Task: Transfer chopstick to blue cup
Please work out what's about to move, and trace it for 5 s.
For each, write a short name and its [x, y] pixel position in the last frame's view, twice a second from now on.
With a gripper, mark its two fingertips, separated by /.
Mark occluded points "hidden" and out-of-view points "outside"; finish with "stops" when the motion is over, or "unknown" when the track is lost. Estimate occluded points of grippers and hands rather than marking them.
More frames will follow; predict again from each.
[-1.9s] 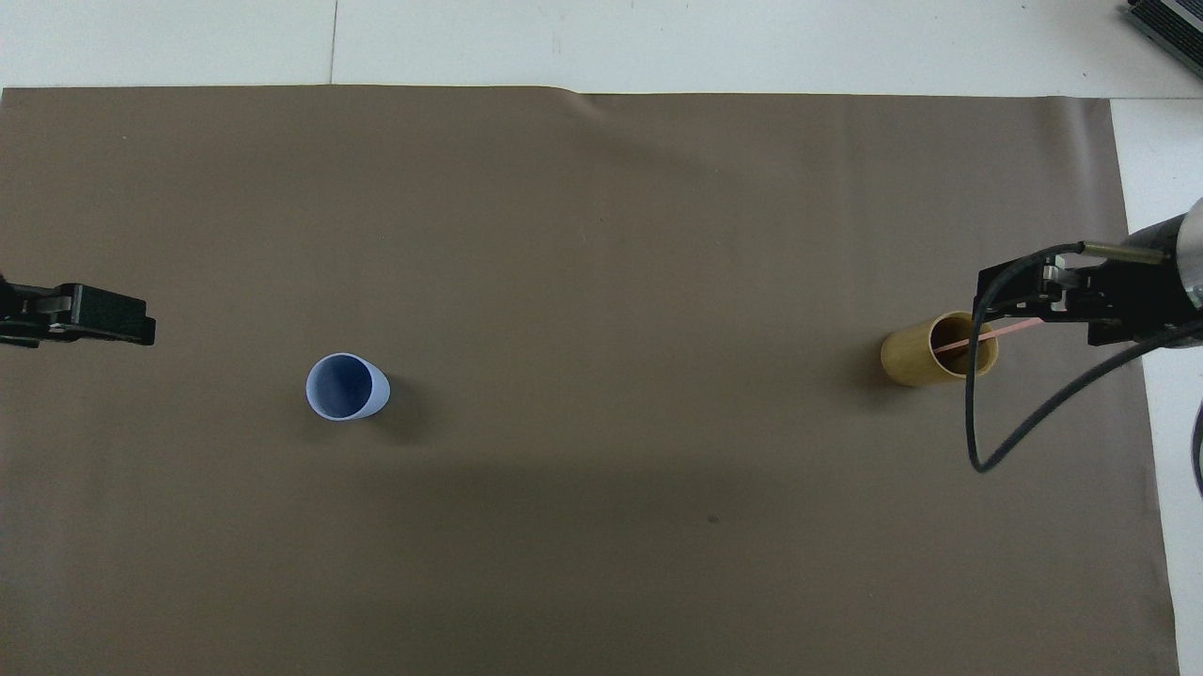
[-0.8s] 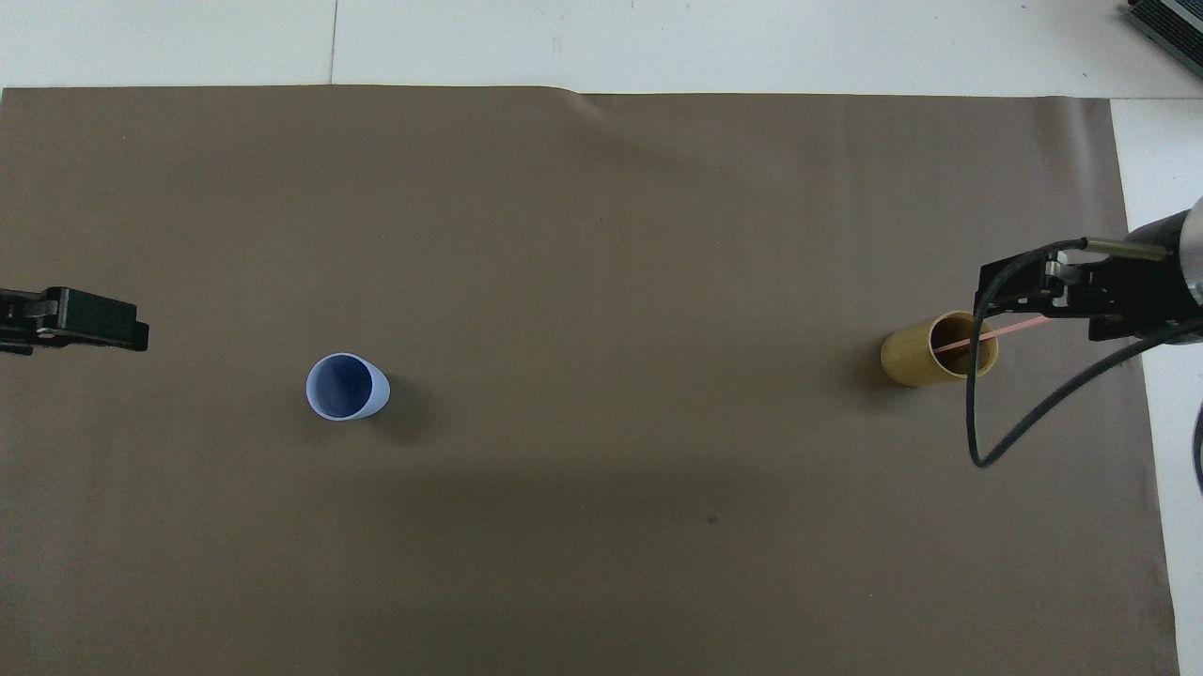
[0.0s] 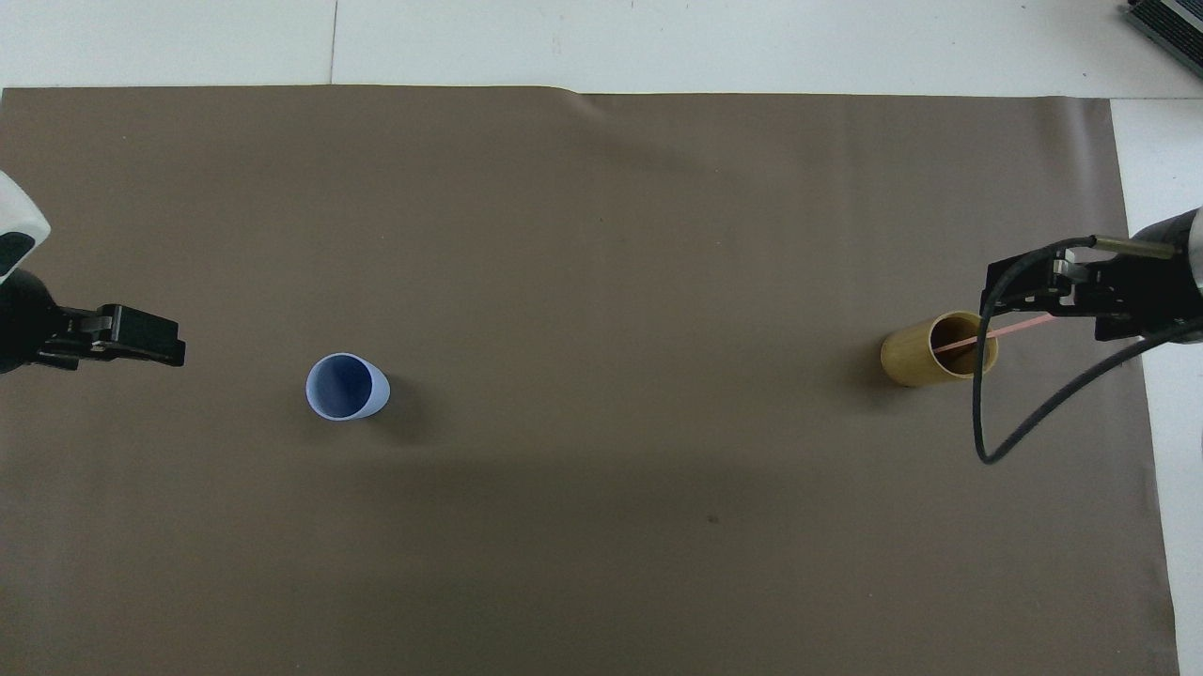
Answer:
blue cup: [348, 387] [348, 387] [348, 387] [348, 387] [344, 368] [348, 335] [447, 330] [578, 336] [596, 358] [601, 368] [601, 370]
robot's left gripper: [204, 356]/[110, 360] [269, 363]/[188, 373] [340, 381]/[267, 393] [342, 387]/[281, 397] [315, 375]/[311, 376] [280, 332]/[277, 333] [404, 347]/[401, 348] [546, 342]/[542, 343] [571, 364]/[568, 365] [573, 373]/[568, 375] [578, 356]/[529, 372]
robot's right gripper: [1109, 324]/[1002, 300] [1109, 324]/[1002, 300] [1109, 324]/[1002, 300] [1116, 324]/[1009, 300] [1117, 325]/[1010, 300] [1117, 325]/[1010, 300] [1119, 325]/[1012, 300] [1134, 323]/[1027, 303] [1128, 311]/[1022, 296] [1134, 291]/[1033, 284] [1128, 278]/[1042, 283]

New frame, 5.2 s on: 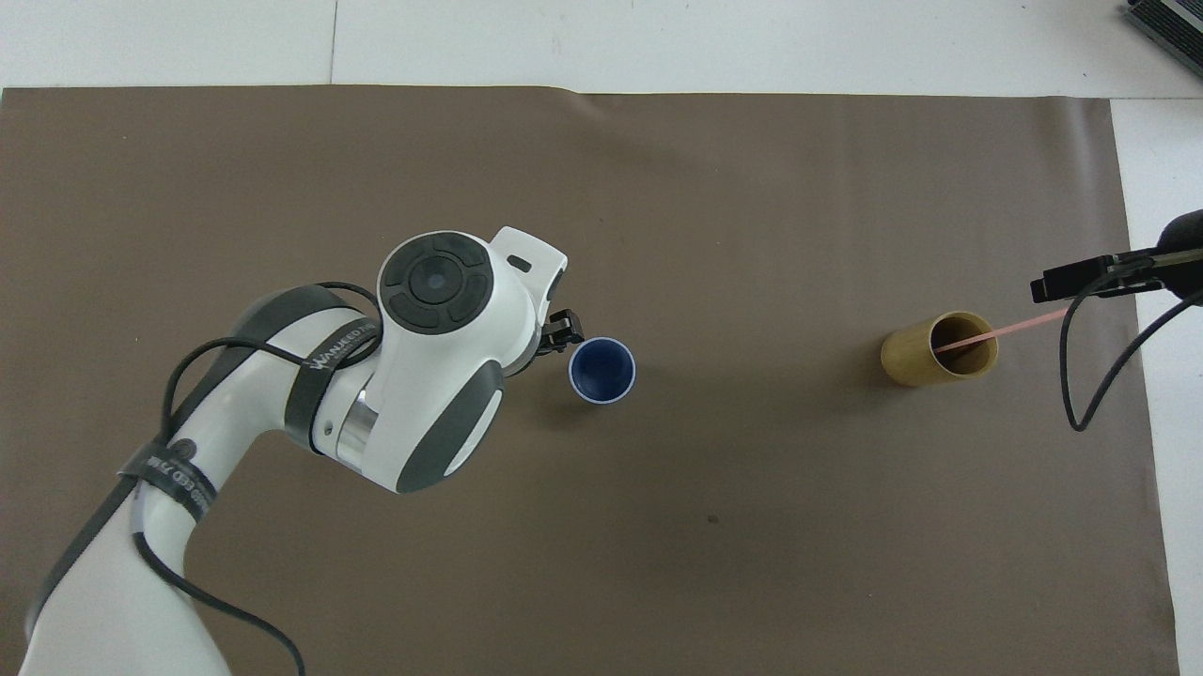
pink chopstick: [996, 332] [996, 332] [991, 342] [991, 344] [924, 342] [789, 340] [664, 362] hidden hidden hidden [637, 377]
robot's left gripper: [550, 341]/[480, 363] [394, 321]/[313, 337] [259, 331]/[175, 336] [139, 327]/[40, 328] [88, 331]/outside [97, 340]/outside [80, 349]/outside stops
robot's right gripper: [1120, 280]/[1038, 290] [1071, 306]/[1023, 318] [1046, 324]/[1038, 326] [1068, 324]/[1061, 326] [1006, 338]/[998, 340] [815, 334]/[805, 336] [681, 365]/[671, 369] [650, 366]/[640, 369] [645, 361]/[608, 376] [702, 341]/[614, 373] [936, 355]/[832, 365]

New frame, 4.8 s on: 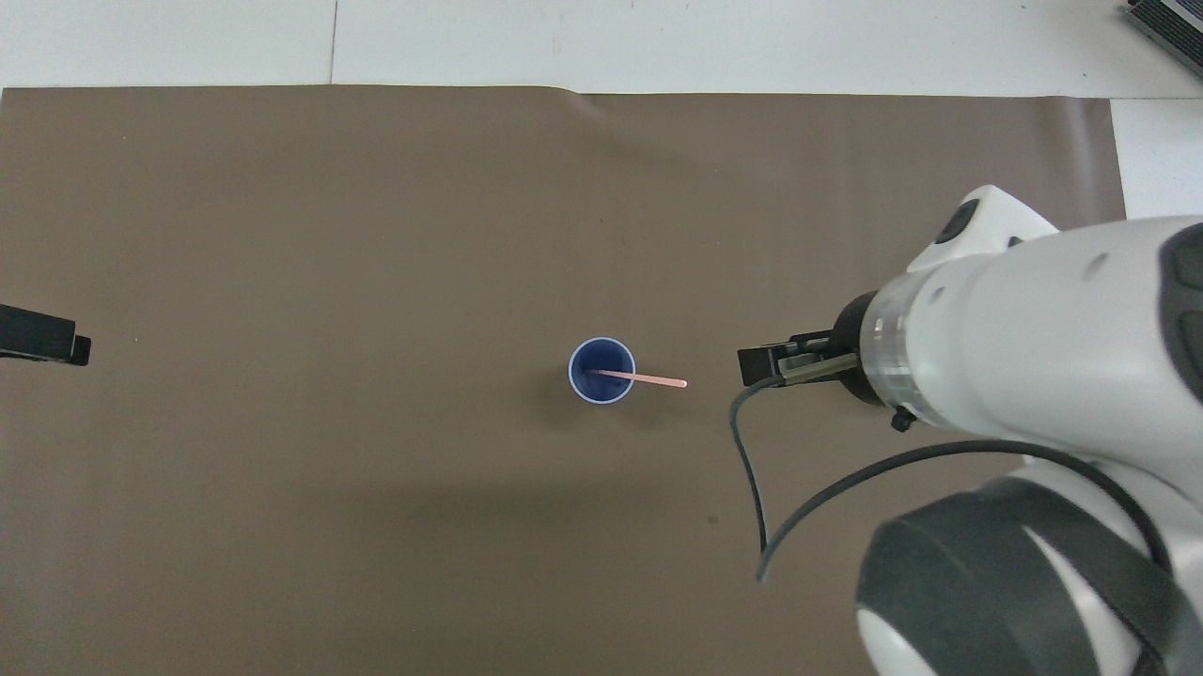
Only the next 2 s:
robot's right gripper: [865, 340]/[765, 358] [1082, 364]/[968, 356] [1160, 344]/[1041, 328] stops

